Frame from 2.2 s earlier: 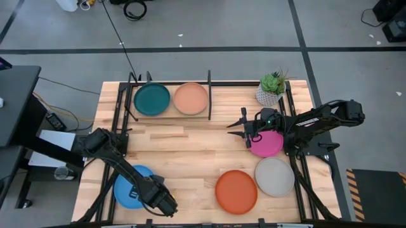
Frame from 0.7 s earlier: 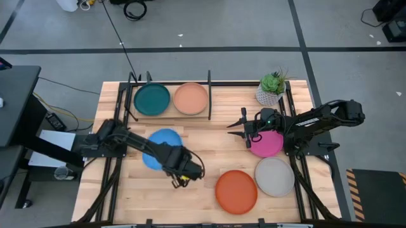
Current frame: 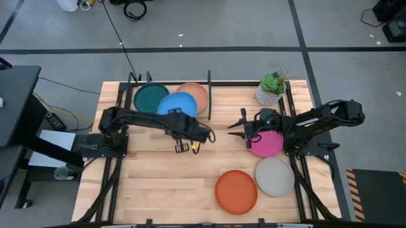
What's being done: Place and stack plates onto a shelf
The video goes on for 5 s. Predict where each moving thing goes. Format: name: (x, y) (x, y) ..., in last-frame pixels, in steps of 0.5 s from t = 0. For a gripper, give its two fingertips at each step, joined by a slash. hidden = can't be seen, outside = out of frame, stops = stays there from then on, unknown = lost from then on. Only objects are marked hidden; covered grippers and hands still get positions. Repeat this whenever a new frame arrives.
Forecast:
blue plate: (177, 110) (160, 100) (153, 98) stops
robot's left gripper: (178, 130)/(178, 130) (161, 118)/(161, 118) (157, 113)/(157, 113) (158, 112)/(158, 112) (155, 110)/(157, 114) (196, 117)/(198, 121) (206, 142)/(208, 146) (215, 150)/(215, 155) (213, 152)/(210, 156) (199, 150)/(197, 154) (191, 153)/(190, 155)
robot's right gripper: (227, 133)/(227, 128) (227, 133)/(227, 129) (227, 133)/(227, 129) (227, 133)/(227, 129) (227, 133)/(227, 129) (227, 133)/(227, 129) (228, 133)/(227, 129) (228, 135)/(228, 130) (228, 125)/(230, 121) (235, 127)/(236, 123) (249, 130)/(249, 126)

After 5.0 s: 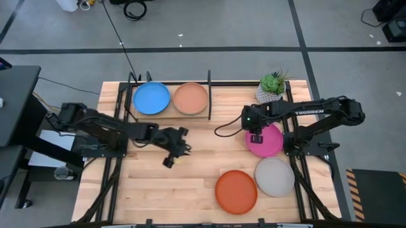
pink plate: (265, 139) (264, 140) (264, 140) (263, 141) (253, 139) (237, 137) (232, 142) (231, 143) stops
robot's left gripper: (191, 153)/(190, 155) (178, 148)/(177, 149) (174, 145)/(174, 147) (174, 146)/(173, 147) (176, 139)/(175, 142) (185, 141)/(183, 146) (199, 144)/(198, 146) (210, 142)/(208, 143) (218, 144)/(215, 144) stops
robot's right gripper: (249, 130)/(249, 126) (250, 129)/(250, 125) (252, 127)/(251, 122) (255, 128)/(254, 125) (251, 123)/(251, 123) (241, 121)/(241, 121) (238, 128)/(238, 128) (238, 130)/(238, 129) (236, 129)/(236, 129) stops

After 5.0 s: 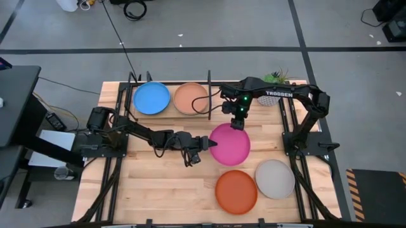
pink plate: (230, 144) (229, 142) (217, 138) (206, 135) (179, 119) (159, 103) (154, 99) (150, 99) stops
robot's left gripper: (217, 144)/(216, 144) (217, 143)/(215, 143) (214, 139)/(213, 139) (196, 140)/(194, 142) (170, 127)/(170, 129) (157, 112)/(157, 115) (149, 107)/(149, 110) (150, 108)/(150, 111) (154, 107)/(155, 115) (160, 111)/(161, 118) (167, 127)/(169, 135)
robot's right gripper: (234, 130)/(235, 127) (234, 127)/(235, 120) (243, 115)/(245, 107) (246, 101)/(250, 92) (240, 105)/(243, 95) stops

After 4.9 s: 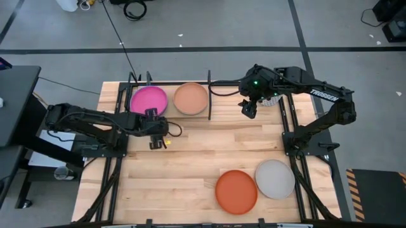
light grey plate: (275, 179) (275, 179) (275, 179) (275, 180) (275, 183) (275, 186) (275, 186) (275, 186) (264, 176) (254, 165) (244, 156)
robot's left gripper: (162, 124)/(163, 132) (184, 135)/(183, 143) (178, 139)/(178, 145) (178, 133)/(179, 139) (181, 131)/(181, 137) (181, 130)/(181, 136) (181, 131)/(181, 137) (181, 132)/(181, 137) (181, 132)/(181, 138) (190, 134)/(189, 140) (200, 145)/(197, 151)
robot's right gripper: (238, 105)/(242, 96) (237, 112)/(239, 102) (231, 143)/(231, 134) (245, 161)/(246, 152) (263, 165)/(263, 159) (266, 166)/(266, 162) (267, 169)/(267, 164) (273, 170)/(274, 167) (276, 168)/(276, 168) (277, 149)/(277, 149) (251, 140)/(251, 140)

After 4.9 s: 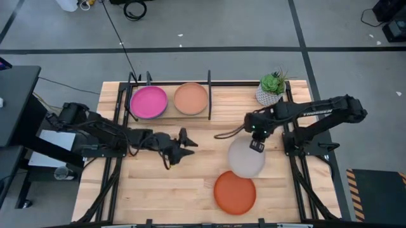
light grey plate: (246, 156) (235, 154) (228, 152) (227, 151) (226, 147) (217, 134) (194, 111) (193, 106) (192, 101) (192, 97) (191, 97)
robot's left gripper: (198, 145)/(195, 152) (210, 146)/(207, 149) (218, 150)/(214, 150) (217, 150)/(216, 151) (216, 148)/(215, 148) (210, 143)/(209, 144) (185, 115)/(185, 117) (183, 105)/(183, 107) (188, 104)/(188, 106) (190, 105)/(189, 112) (198, 137)/(195, 144)
robot's right gripper: (255, 141)/(255, 141) (243, 140)/(243, 140) (236, 138)/(236, 138) (233, 137)/(234, 136) (237, 130)/(239, 125) (246, 116)/(250, 108) (242, 116)/(245, 108) (241, 117)/(243, 108) (240, 118)/(243, 109) stops

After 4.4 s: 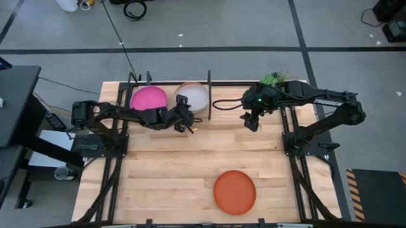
red-orange plate: (235, 192) (235, 192) (235, 192) (230, 186) (219, 172) (208, 157) (181, 130) (151, 104) stops
robot's left gripper: (191, 106)/(190, 111) (197, 128)/(194, 137) (206, 161)/(202, 167) (216, 178)/(211, 181) (220, 191)/(215, 193) (214, 189)/(214, 189) (175, 146)/(175, 146) (153, 122)/(153, 123) (156, 116)/(156, 116) (159, 111)/(161, 117) (167, 128)/(167, 134)
robot's right gripper: (240, 118)/(243, 110) (239, 119)/(242, 111) (237, 122)/(240, 115) (237, 131)/(240, 124) (241, 145)/(243, 136) (242, 146)/(244, 138) (242, 145)/(244, 136) (242, 145)/(244, 137) (241, 145)/(242, 136) (241, 144)/(242, 135) (246, 147)/(248, 140)

